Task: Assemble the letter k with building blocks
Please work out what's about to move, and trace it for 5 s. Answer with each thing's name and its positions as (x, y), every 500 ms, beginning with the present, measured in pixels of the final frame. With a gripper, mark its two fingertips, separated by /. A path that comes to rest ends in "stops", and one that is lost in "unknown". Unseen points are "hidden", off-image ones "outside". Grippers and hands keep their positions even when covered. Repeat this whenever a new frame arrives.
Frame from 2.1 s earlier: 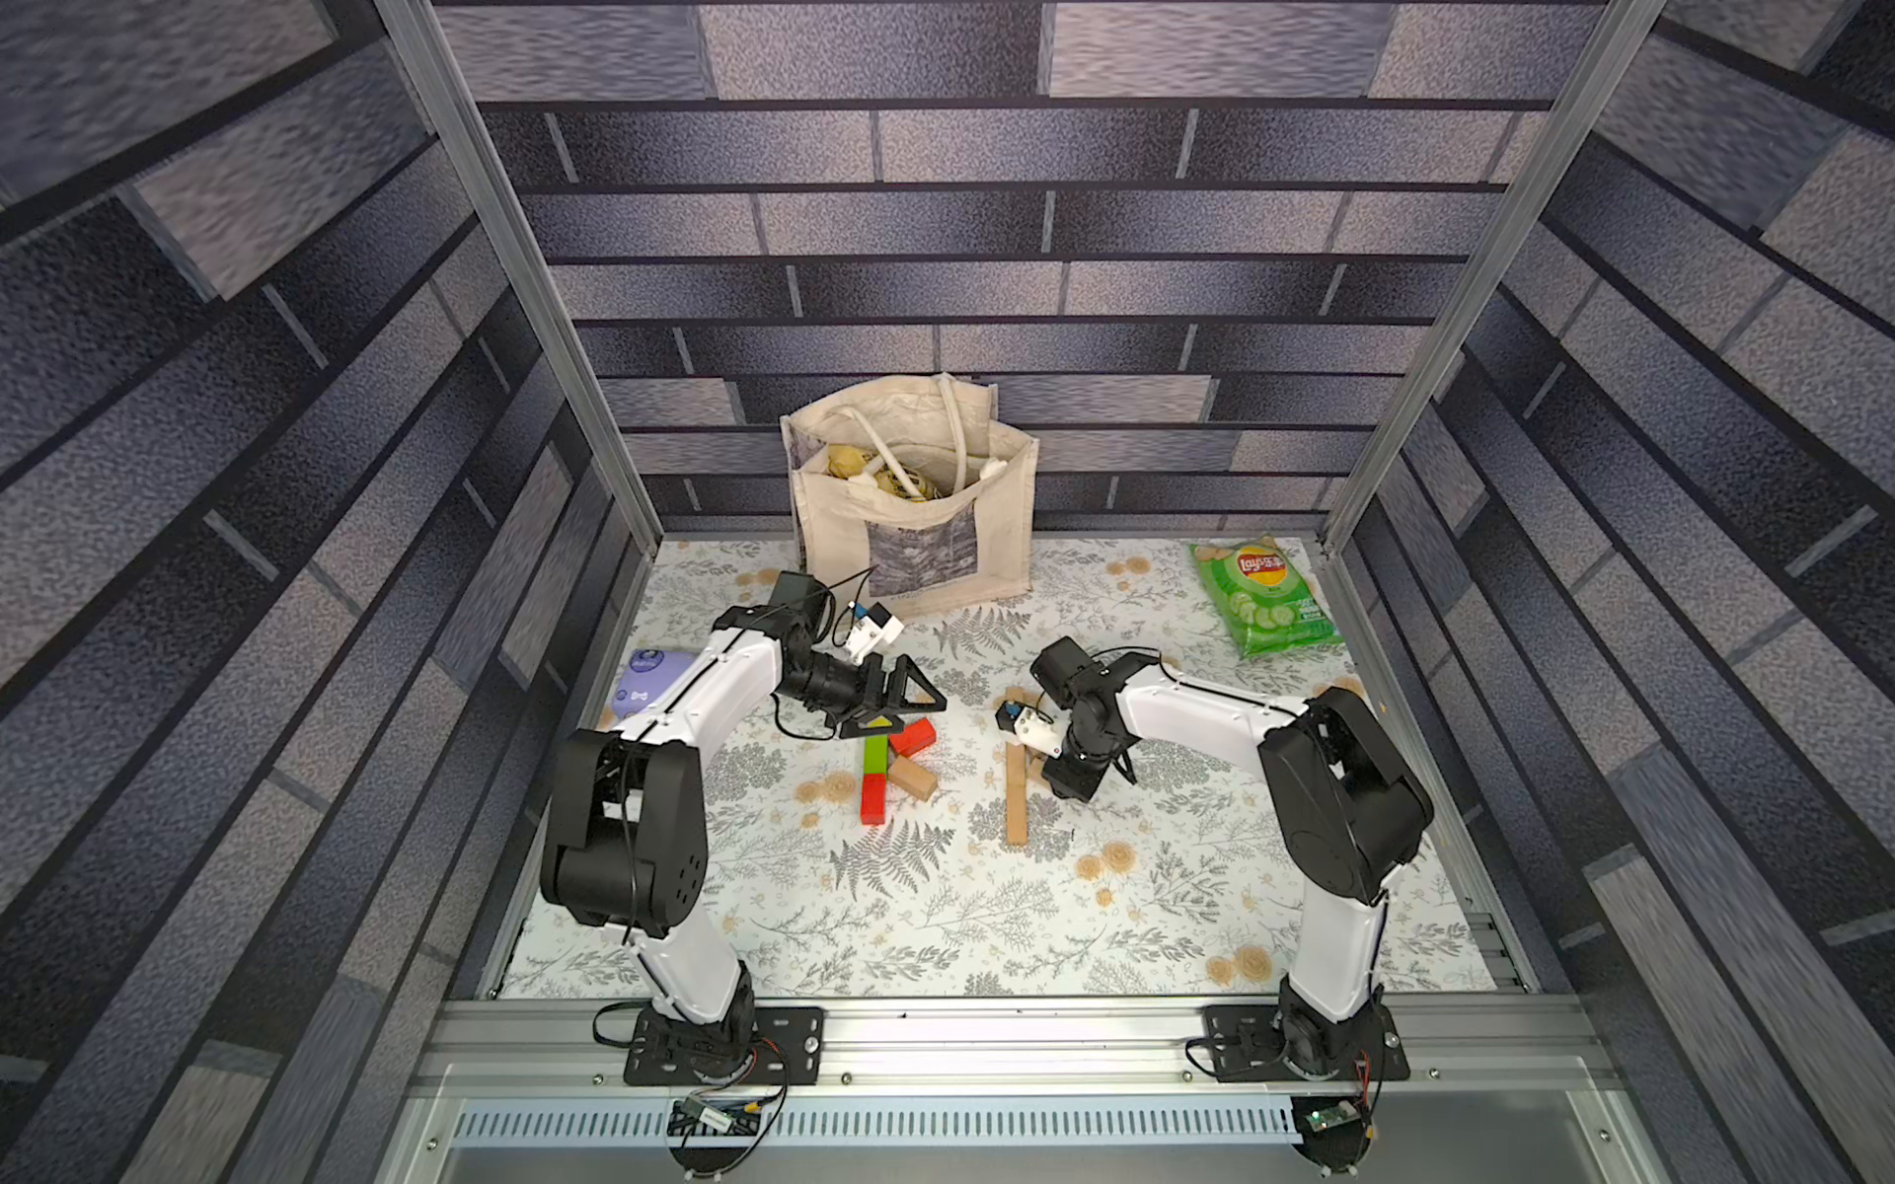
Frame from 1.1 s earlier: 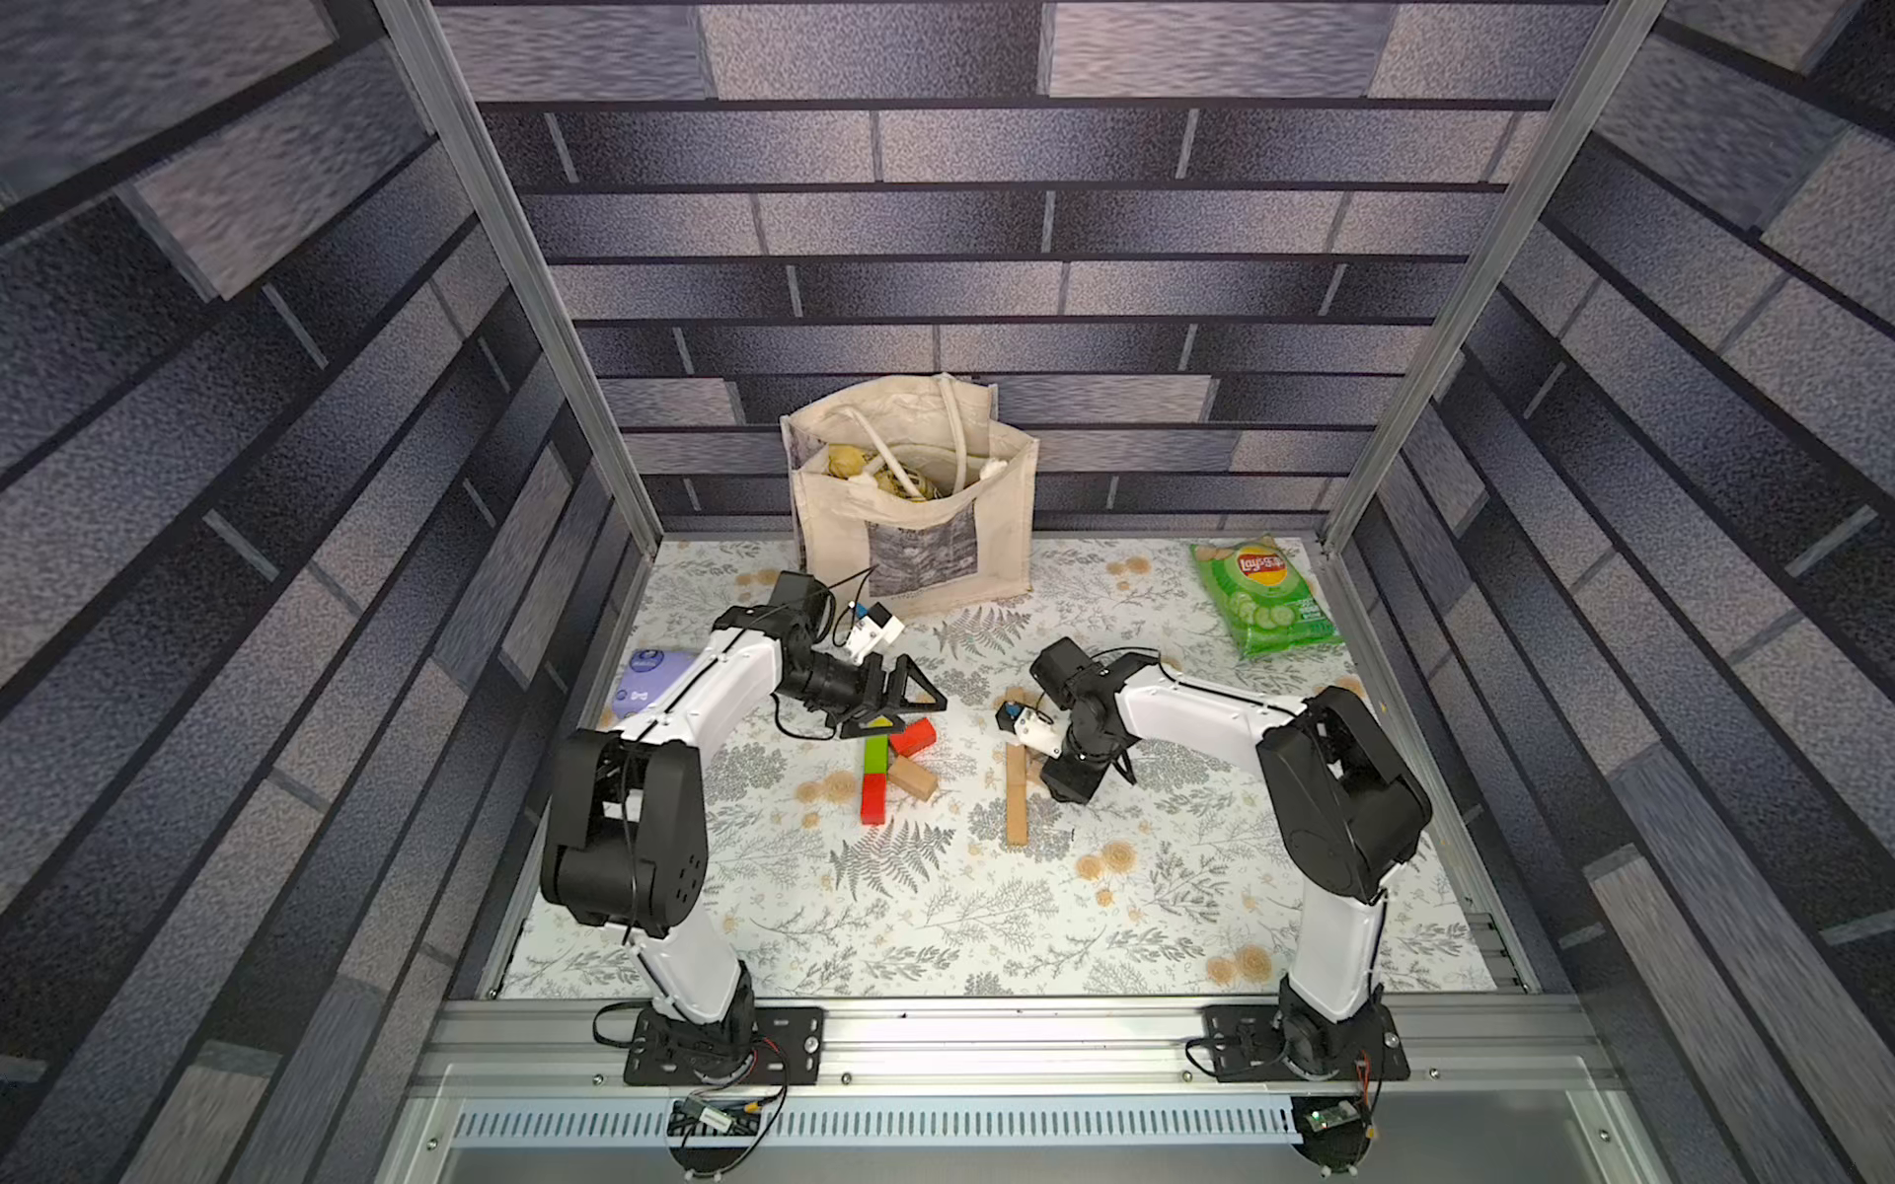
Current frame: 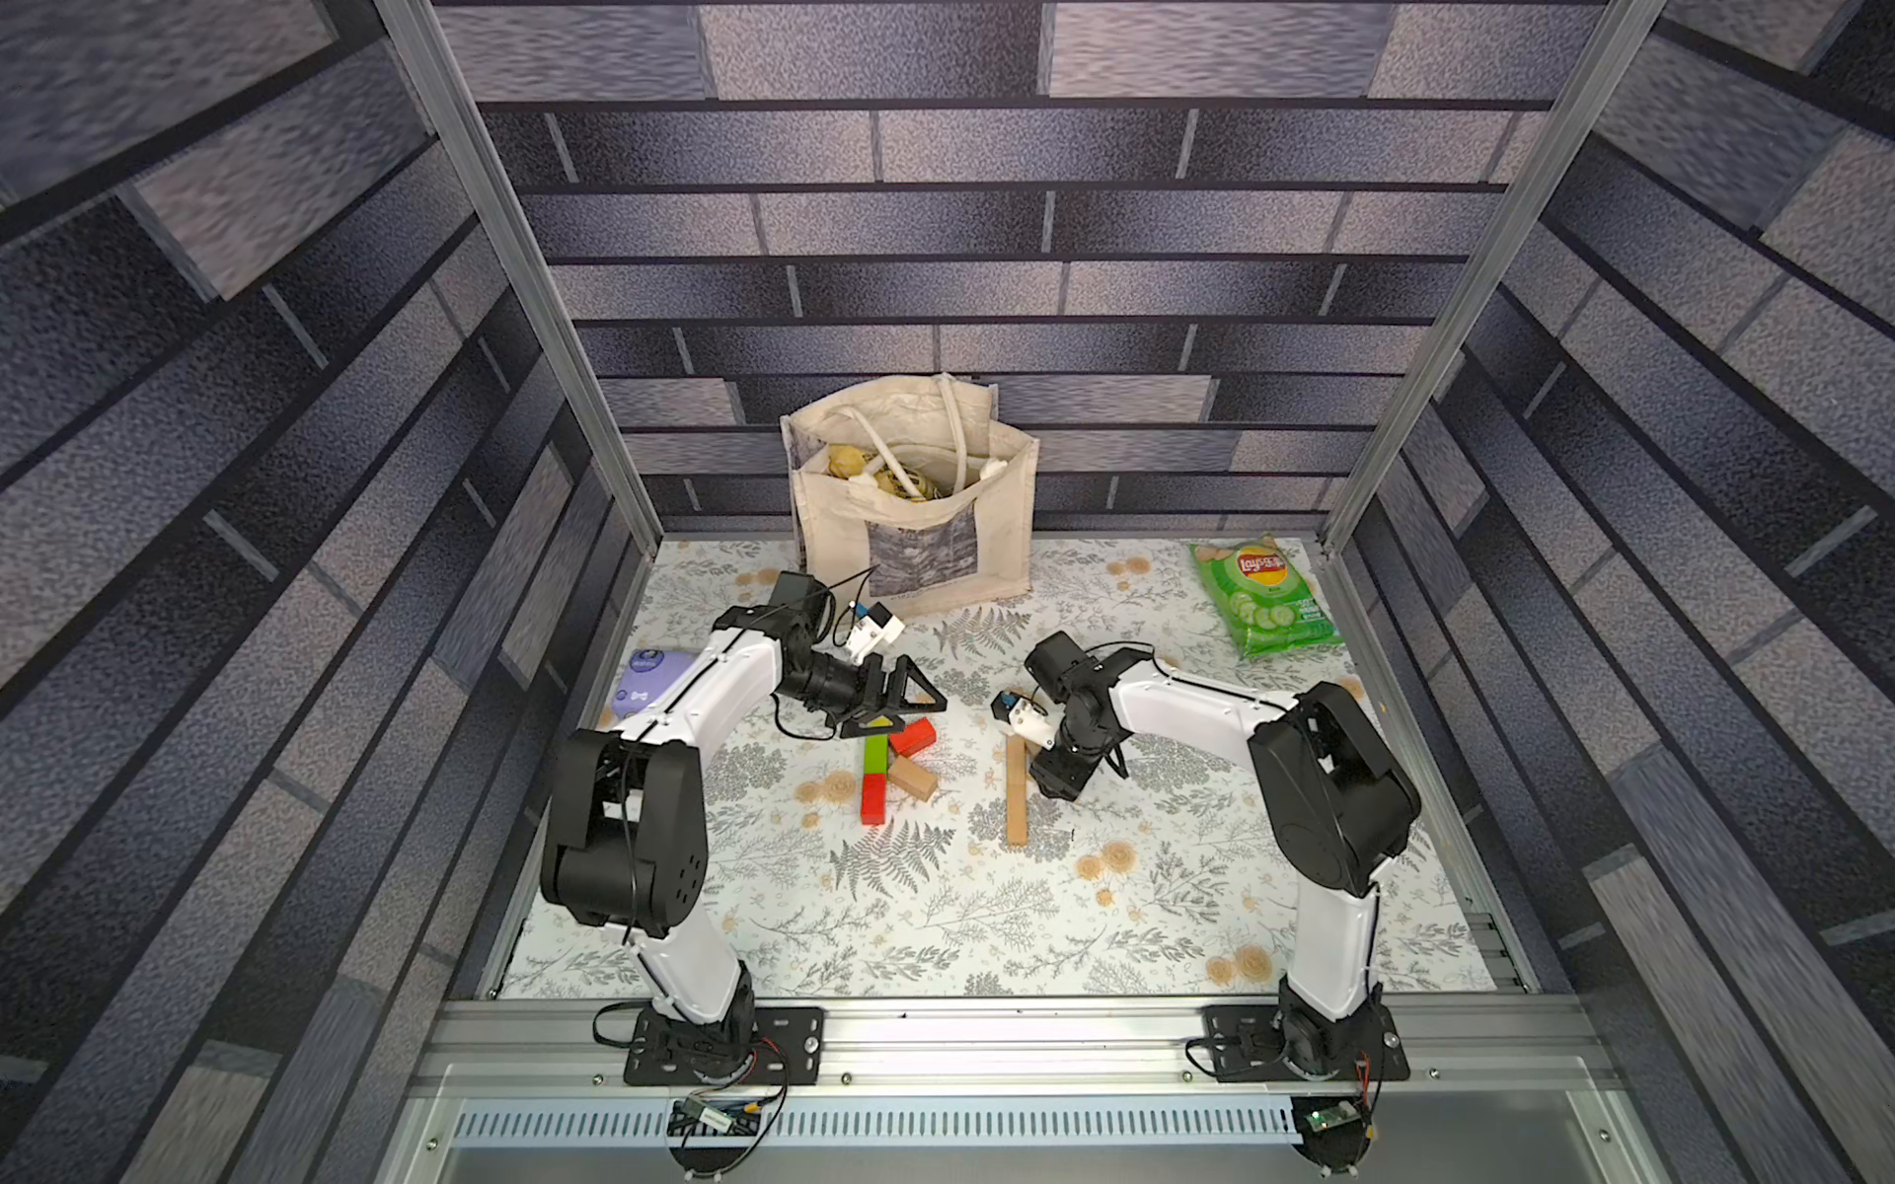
robot's left gripper: (905, 726)/(945, 706) (905, 727)/(945, 707) (906, 727)/(945, 708) (906, 726)/(946, 706) (906, 726)/(946, 707) (911, 729)/(950, 710) (914, 731)/(954, 713) (918, 738)/(960, 722) (902, 724)/(951, 725) (798, 700)/(872, 714) (701, 750)/(785, 741)
robot's right gripper: (1047, 793)/(1066, 763) (1043, 788)/(1062, 759) (1043, 786)/(1062, 759) (1042, 786)/(1062, 758) (1041, 785)/(1062, 755) (1040, 781)/(1065, 745) (1070, 767)/(1087, 751) (1100, 806)/(1117, 796) (1104, 790)/(1131, 781) (1132, 756)/(1209, 745) (1230, 738)/(1322, 745)

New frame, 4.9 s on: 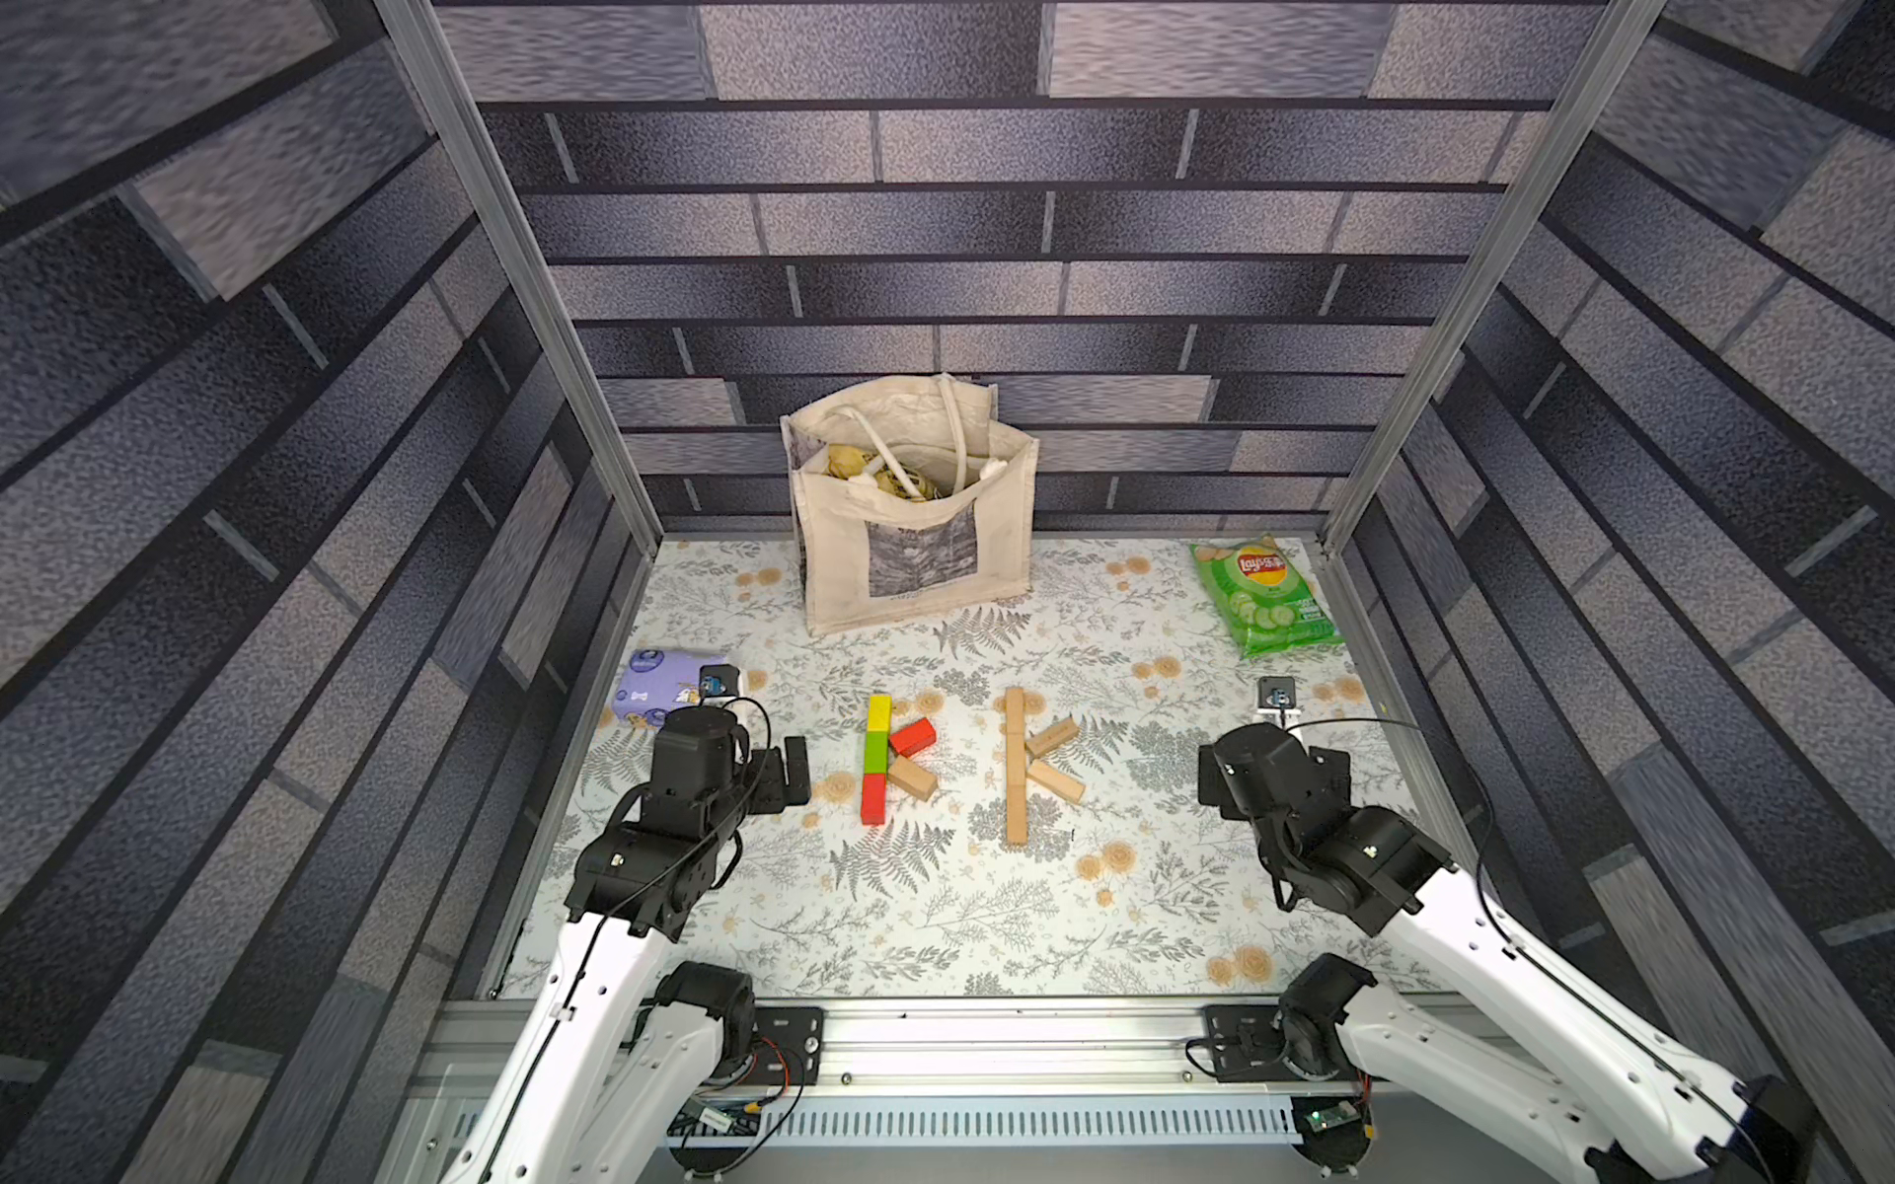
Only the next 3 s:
robot's left gripper: (718, 748)/(801, 743) (685, 753)/(768, 742) (695, 740)/(768, 724) (719, 708)/(788, 698) stops
robot's right gripper: (1217, 746)/(1307, 750) (1256, 715)/(1343, 735) (1211, 698)/(1288, 707) (1207, 689)/(1280, 693) stops

